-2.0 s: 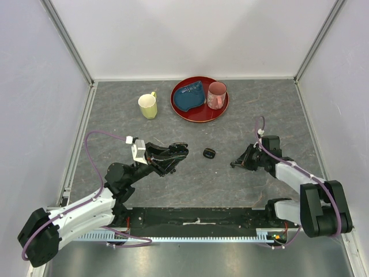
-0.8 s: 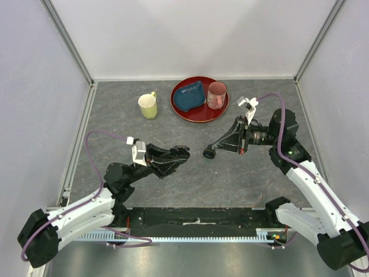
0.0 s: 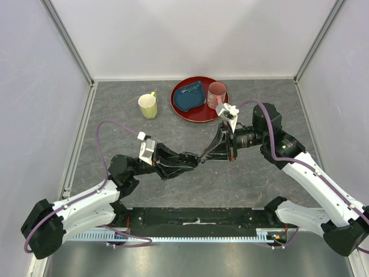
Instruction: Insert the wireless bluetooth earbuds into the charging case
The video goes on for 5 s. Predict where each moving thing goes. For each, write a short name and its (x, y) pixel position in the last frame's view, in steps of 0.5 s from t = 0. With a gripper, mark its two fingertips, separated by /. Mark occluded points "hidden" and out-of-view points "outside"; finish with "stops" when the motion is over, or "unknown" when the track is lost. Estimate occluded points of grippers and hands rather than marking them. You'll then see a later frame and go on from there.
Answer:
black earbud charging case: (189, 159) (190, 160) (190, 160) (189, 158) (187, 156) (181, 154) (172, 154) (169, 155) stops
black earbud: (199, 159) (197, 161) (195, 162) (194, 161) (191, 159) (185, 157) (177, 156) (173, 158) stops
robot's left gripper: (194, 161)/(193, 167) (195, 162)/(194, 167) (195, 162)/(195, 168) (195, 160)/(195, 166) (194, 158)/(194, 164) (185, 154)/(186, 160) (176, 155)/(178, 160) stops
robot's right gripper: (201, 158)/(201, 158) (198, 159)/(198, 159) (195, 160)/(195, 160) (195, 160)/(195, 157) (196, 158)/(196, 151) (207, 139)/(216, 123) (201, 128)/(214, 122) (189, 145)/(199, 143) (175, 166)/(184, 165) (171, 169)/(178, 168) (172, 169)/(177, 168)

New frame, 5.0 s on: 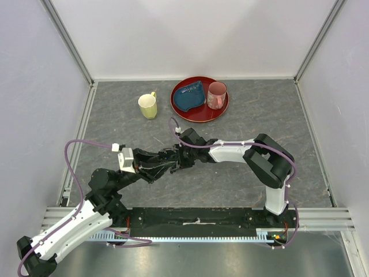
black earbud: (173, 171) (172, 171) (174, 168) (195, 169) (205, 174) stops
robot's right gripper: (172, 169)/(177, 168) (173, 170)/(175, 170) (176, 168)/(178, 168) (196, 168)/(198, 168) (208, 173)/(210, 174) (207, 174)/(212, 176) (208, 167)/(216, 169) (209, 174)/(215, 173) (209, 175)/(214, 174) (207, 176)/(212, 175) (205, 176)/(209, 175)

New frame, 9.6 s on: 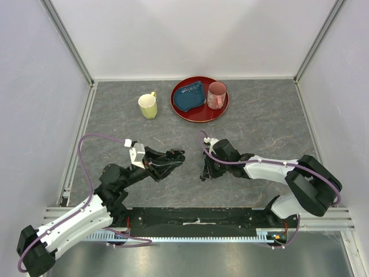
black earbud charging case: (176, 155) (176, 155) (175, 155) (177, 156) (180, 158) (187, 163) (188, 166) stops
black earbud: (180, 158) (180, 158) (180, 158) (181, 159) (184, 161) (191, 167) (192, 170) stops
black earbud: (202, 178) (203, 177) (203, 174) (200, 160) (199, 149) (196, 156) (190, 162) (187, 166) (186, 167) stops
robot's left gripper: (180, 156)/(182, 161) (180, 156)/(182, 161) (180, 156)/(182, 161) (181, 157)/(183, 161) (183, 160)/(185, 165) (191, 165)/(192, 170) (193, 168)/(193, 173) stops
robot's right gripper: (203, 176)/(204, 176) (203, 176)/(203, 176) (204, 173)/(204, 173) (202, 157)/(202, 157) (201, 145)/(201, 145) (198, 153)/(198, 153) (192, 160)/(192, 160) (188, 164)/(188, 164) (186, 164)/(186, 164) (185, 165)/(185, 165) (185, 168)/(187, 163)

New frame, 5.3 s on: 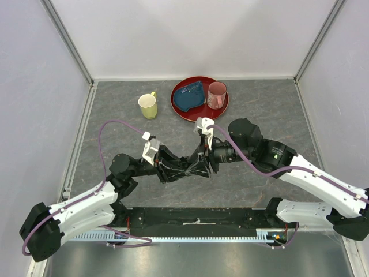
black earbud charging case: (187, 164) (186, 163) (186, 163) (185, 162) (184, 161) (182, 159) (181, 159) (182, 161) (183, 161) stops
black earbud: (191, 168) (190, 167) (190, 167) (189, 165) (188, 164) (186, 163) (185, 163) (186, 164) stops
robot's left gripper: (194, 167)/(193, 172) (192, 166)/(192, 172) (191, 165)/(191, 171) (190, 163)/(190, 169) (188, 161)/(189, 167) (188, 160)/(188, 166) (187, 161)/(188, 167) stops
robot's right gripper: (186, 170)/(188, 160) (186, 168)/(189, 155) (192, 150)/(193, 149) (192, 144)/(192, 144) (188, 149)/(189, 148) (180, 160)/(180, 160) (179, 162)/(179, 162) (182, 163)/(185, 157) (190, 145)/(199, 136) (188, 145)/(202, 139) (182, 151)/(195, 145)

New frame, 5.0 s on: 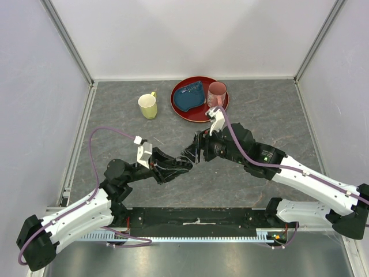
black earbud charging case: (184, 163) (182, 164) (182, 162) (182, 161) (184, 159) (191, 156) (193, 162) stops
robot's left gripper: (188, 164)/(188, 169) (187, 165)/(187, 170) (187, 161)/(188, 166) (187, 161)/(188, 166) (186, 158)/(188, 163) (192, 159)/(195, 159) (197, 164)/(200, 163) (200, 163)/(203, 162) (195, 164)/(202, 162) (177, 162)/(188, 158) (152, 152)/(168, 151)
robot's right gripper: (182, 152)/(195, 146) (183, 158)/(194, 151) (186, 154)/(197, 147) (182, 164)/(192, 156) (196, 148)/(210, 142) (203, 148)/(219, 146) (206, 149)/(222, 148) (207, 151)/(223, 149) (206, 151)/(222, 149) (210, 148)/(227, 148) (230, 136)/(247, 142)

